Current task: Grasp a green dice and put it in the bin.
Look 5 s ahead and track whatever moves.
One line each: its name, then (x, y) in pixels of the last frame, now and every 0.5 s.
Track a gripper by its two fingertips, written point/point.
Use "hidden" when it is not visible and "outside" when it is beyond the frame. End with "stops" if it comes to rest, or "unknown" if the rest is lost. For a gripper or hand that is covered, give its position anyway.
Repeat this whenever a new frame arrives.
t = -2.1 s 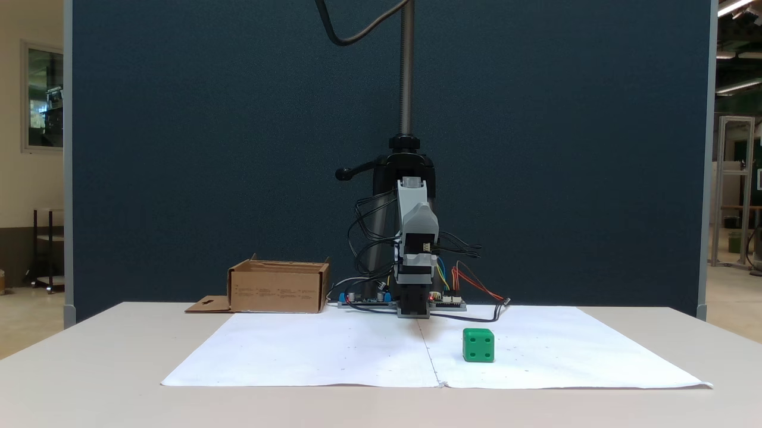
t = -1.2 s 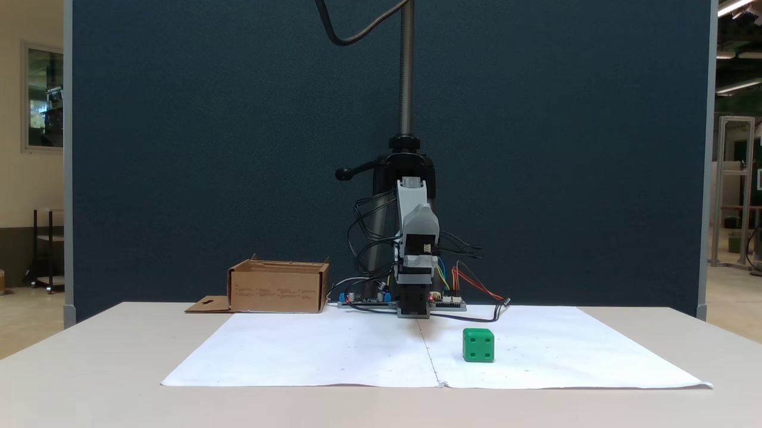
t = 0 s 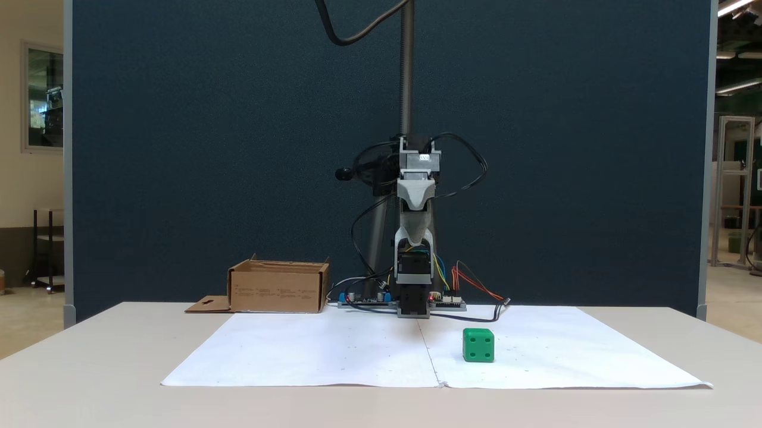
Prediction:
gripper: (420, 212)/(419, 238) (424, 239)/(422, 243) (436, 253)/(438, 252) (450, 250)/(451, 251) (459, 251)/(458, 253) (466, 266)/(463, 265) (472, 283)/(469, 281) (471, 306)/(468, 300) (470, 314)/(470, 308) (474, 327)/(475, 320) (482, 335)/(481, 328)

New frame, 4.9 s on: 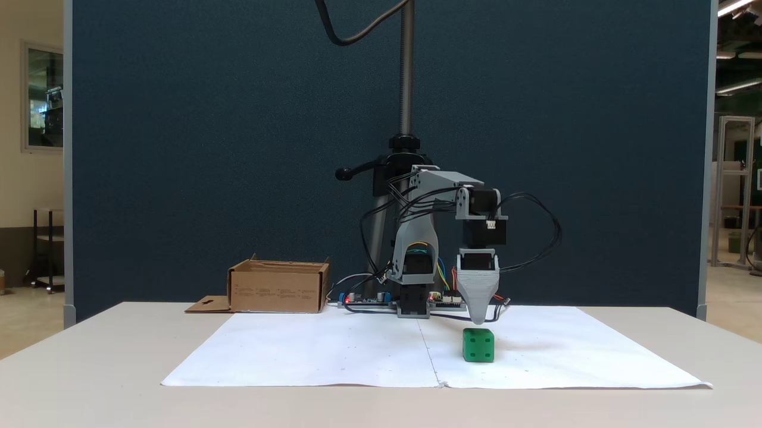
green dice: (479, 345) (479, 345) (479, 345) (479, 345) (479, 345) (479, 345) (479, 345) (477, 344) (464, 303) (428, 255) (352, 219)
gripper: (482, 332)/(480, 326) (485, 346)/(483, 338) (480, 356)/(479, 346) (479, 364)/(478, 353) (483, 368)/(481, 357) (481, 369)/(480, 358) (478, 369)/(478, 358) (479, 366)/(479, 361) (467, 333)/(469, 332) (448, 278)/(451, 280) (338, 233)/(350, 240)

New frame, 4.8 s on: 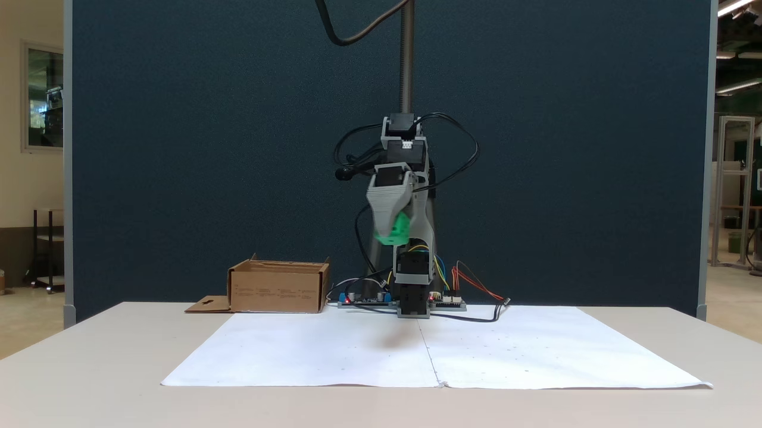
green dice: (392, 228) (293, 206) (284, 226) (280, 250) hidden hidden hidden hidden hidden hidden hidden
gripper: (382, 239)/(391, 246) (268, 213)/(285, 221) (246, 234)/(262, 238) (263, 263)/(279, 264) (252, 268)/(283, 266) (232, 212)/(264, 225) (317, 176)/(338, 199) (422, 256)/(419, 270) (422, 226)/(420, 258) (419, 286)/(417, 314) (418, 274)/(417, 309)

